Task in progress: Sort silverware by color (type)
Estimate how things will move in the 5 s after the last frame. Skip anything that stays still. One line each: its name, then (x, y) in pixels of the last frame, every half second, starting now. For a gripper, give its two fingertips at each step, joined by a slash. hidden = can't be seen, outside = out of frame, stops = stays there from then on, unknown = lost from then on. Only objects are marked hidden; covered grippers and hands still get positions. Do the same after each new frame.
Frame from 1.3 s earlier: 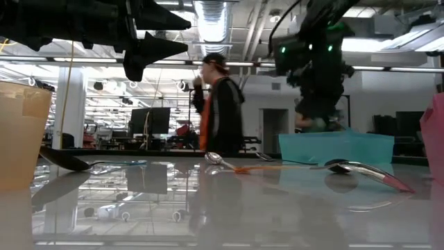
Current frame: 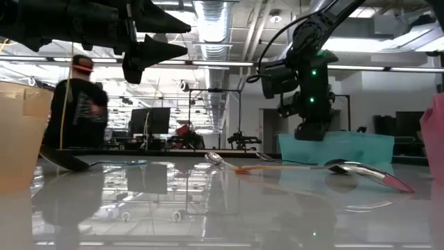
robot's right gripper: (320, 143)/(321, 140) (310, 124)/(314, 118) (311, 38)/(315, 43) (308, 31)/(311, 37) (261, 32)/(265, 40) (220, 121)/(230, 124) (211, 146)/(221, 149) (212, 148)/(222, 149) (211, 164)/(222, 165) (217, 169)/(221, 170) (219, 169)/(220, 169)

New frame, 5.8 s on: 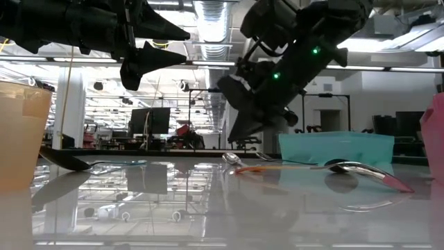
spoon with salmon-pink handle: (237, 162) (236, 163) (246, 151) (256, 140) (266, 128) (292, 79) (342, 45) (388, 36) hidden hidden hidden
robot's left gripper: (187, 58)/(190, 39) (187, 58)/(190, 39) (186, 59)/(189, 40) (186, 59)/(189, 40) (186, 62)/(189, 43) (186, 62)/(189, 43) (185, 64)/(189, 46) (185, 66)/(189, 48) (184, 67)/(188, 50) stops
robot's right gripper: (229, 138)/(230, 138) (223, 167)/(238, 168) (230, 171)/(241, 171) (240, 173)/(241, 173) (240, 129)/(240, 129) (260, 84)/(260, 84) (314, 44)/(314, 45) outside outside outside outside

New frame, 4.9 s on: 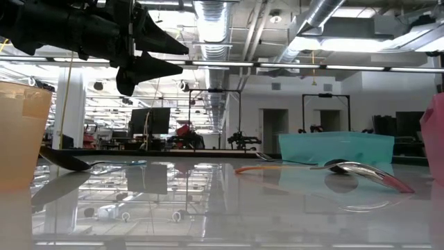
black spoon: (347, 167) (347, 167) (347, 167) (347, 167) (347, 167) (347, 167) (347, 167) (327, 156) (307, 145) (279, 126) (227, 79)
pink plastic container: (434, 138) (434, 138) (434, 138) (434, 138) (432, 139) (431, 141) (429, 142) stops
robot's left gripper: (183, 70)/(188, 53) (183, 70)/(188, 54) (182, 73)/(187, 57) (181, 76)/(187, 61) (181, 76)/(187, 62) (180, 79)/(186, 64) (180, 80)/(186, 66) (179, 81)/(185, 66) (179, 81)/(185, 66) (179, 81)/(186, 66) (193, 53)/(195, 31)
robot's right gripper: outside (418, 8)/(415, 20) (337, 48)/(333, 51) (324, 72)/(316, 73) (343, 112)/(328, 108) (351, 165)/(330, 157) (356, 181)/(336, 176) (345, 179)/(339, 177) (333, 172)/(332, 172) (271, 131)/(271, 131) (224, 77)/(224, 77)

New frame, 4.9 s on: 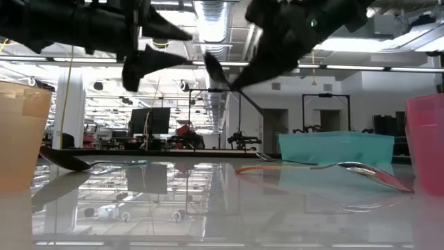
black spoon: (231, 85) (212, 54) (111, 51) (11, 47) hidden hidden hidden hidden hidden hidden hidden
robot's left gripper: (187, 61)/(191, 42) (194, 56)/(196, 36) (174, 23)/(177, 6) (160, 9)/outside (159, 13)/outside (158, 17)/(161, 0) (158, 19)/(161, 3) (157, 22)/(160, 6) (156, 23)/(160, 7) (156, 23)/(160, 8) (149, 58)/(154, 44)
robot's right gripper: (231, 90)/(231, 90) (202, 44)/(202, 44) (122, 37)/(122, 37) outside outside outside outside outside outside (136, 63)/(141, 68) (255, 85)/(255, 84)

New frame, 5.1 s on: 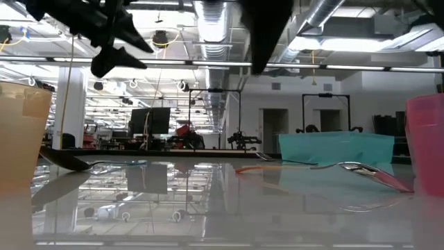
spoon with blue handle: (86, 162) (86, 162) (86, 162) (86, 162) (86, 162) (86, 162) (86, 162) (86, 162) (90, 162) (128, 147) (192, 102)
robot's left gripper: (147, 66)/(152, 52) (144, 99)/(150, 87) (124, 144)/(132, 139) (132, 144)/(140, 144) (145, 144)/(153, 144) (154, 139)/(161, 140) (125, 144)/(135, 151) (100, 156)/(114, 162) (105, 164)/(112, 167) (139, 161)/(139, 162) (217, 102)/(217, 102)
robot's right gripper: (262, 77)/(261, 77) outside outside outside (308, 7)/(304, 11) (305, 7)/(302, 10) (303, 8)/(300, 11) (297, 9)/(294, 11) (295, 8)/(293, 10) (286, 6)/(285, 6) outside

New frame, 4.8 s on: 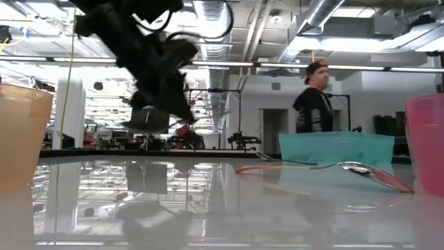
spoon with blue handle: (169, 124) (226, 68) (229, 39) (232, 10) (232, 4) (231, 3) (237, 6) hidden hidden (352, 117) (342, 125)
robot's left gripper: (191, 125)/(191, 125) (243, 62)/(243, 62) outside outside outside outside outside (256, 9)/outside (246, 49)/(254, 32) (245, 54)/(253, 37) (239, 66)/(248, 51)
robot's right gripper: (277, 3)/(278, 3) outside outside outside outside outside outside outside (327, 62)/(328, 62) (325, 104)/(326, 103) (330, 119)/(331, 118)

